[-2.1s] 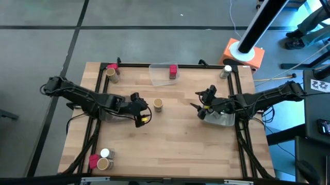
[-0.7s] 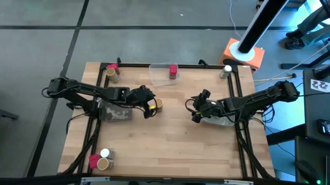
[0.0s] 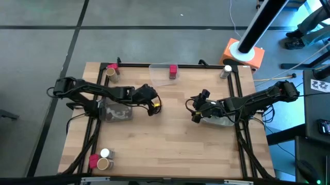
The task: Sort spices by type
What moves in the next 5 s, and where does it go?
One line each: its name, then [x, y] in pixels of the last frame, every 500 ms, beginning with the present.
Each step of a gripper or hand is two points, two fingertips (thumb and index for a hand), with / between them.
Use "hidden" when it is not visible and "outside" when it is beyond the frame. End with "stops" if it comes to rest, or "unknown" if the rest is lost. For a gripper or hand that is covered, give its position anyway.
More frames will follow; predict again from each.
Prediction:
spice jar with wooden lid: [158, 105] [158, 105] [151, 104] [144, 103] hidden hidden hidden hidden hidden hidden hidden
robot's left gripper: [158, 95]/[162, 106] [159, 98]/[163, 109] [159, 100]/[162, 108] [148, 97]/[151, 105] [126, 92]/[131, 99] [117, 95]/[123, 102] [116, 99]/[122, 105] [115, 98]/[120, 105] [114, 98]/[120, 105] [114, 97]/[120, 105] [117, 92]/[123, 100]

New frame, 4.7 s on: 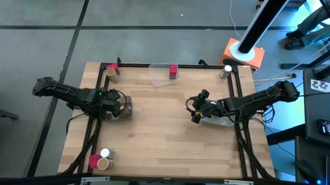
robot's left gripper: [114, 97]/[120, 105] [117, 87]/[124, 95] [112, 77]/[121, 82] [107, 67]/[117, 71] [107, 63]/[117, 67] [105, 65]/[117, 68] [106, 67]/[118, 69] [104, 67]/[116, 68] [103, 68]/[116, 68] [104, 69]/[116, 70] [107, 72]/[119, 73]
robot's right gripper: [186, 108]/[190, 98] [186, 108]/[190, 98] [184, 101]/[188, 91] [182, 89]/[186, 80] [181, 87]/[184, 78] [179, 89]/[181, 79] stops

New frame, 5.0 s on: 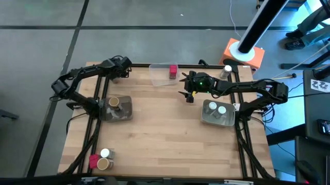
robot's left gripper: [107, 72]/[119, 73] [110, 71]/[121, 72] [112, 70]/[121, 71] [117, 71]/[125, 73] [123, 69]/[131, 72] [124, 77]/[130, 82] [122, 89]/[128, 95] [121, 96]/[127, 102] [121, 97]/[127, 103] stops

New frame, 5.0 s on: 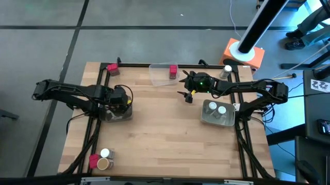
human hand: outside outside outside outside outside outside [86, 174]/[78, 171] [88, 169]/[82, 165] [91, 167]/[85, 163] stops
robot's left gripper: [119, 97]/[126, 103] [119, 96]/[126, 104] [120, 88]/[128, 95] [114, 77]/[125, 81] [111, 71]/[121, 75] [110, 65]/[119, 71] [111, 62]/[118, 70] [112, 62]/[118, 70] [113, 64]/[118, 73] [115, 66]/[119, 75] [112, 67]/[114, 73]

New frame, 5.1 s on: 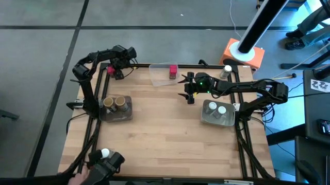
spice tin with red lid: [112, 71] [116, 69] hidden hidden hidden [156, 70] stops
human hand: [91, 170]/[85, 164] [96, 169]/[88, 165] [108, 175]/[101, 170] [119, 179]/[113, 173] [128, 179]/[123, 173] [138, 179]/[132, 173] [142, 174]/[136, 168] [144, 169]/[137, 163] [145, 167]/[138, 162] [145, 166]/[137, 160] [144, 169]/[138, 164]
robot's left gripper: [112, 67]/[114, 72] [115, 64]/[116, 70] [128, 56]/[130, 63] [142, 57]/[143, 64] [150, 57]/[152, 63] [155, 63]/[156, 69] [154, 64]/[155, 70] [155, 65]/[156, 71] [154, 66]/[156, 72] [155, 63]/[157, 70] [155, 63]/[157, 71]

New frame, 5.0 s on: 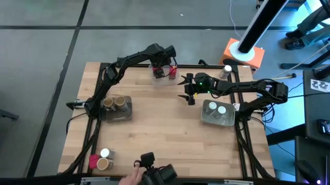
robot's left gripper: [155, 63]/[157, 71] [151, 64]/[154, 72] [149, 74]/[153, 83] [140, 97]/[145, 105] [127, 126]/[133, 133] [117, 131]/[125, 138] [106, 144]/[117, 150] [100, 149]/[111, 154] [103, 151]/[114, 156] [105, 151]/[115, 155] [108, 149]/[114, 153]

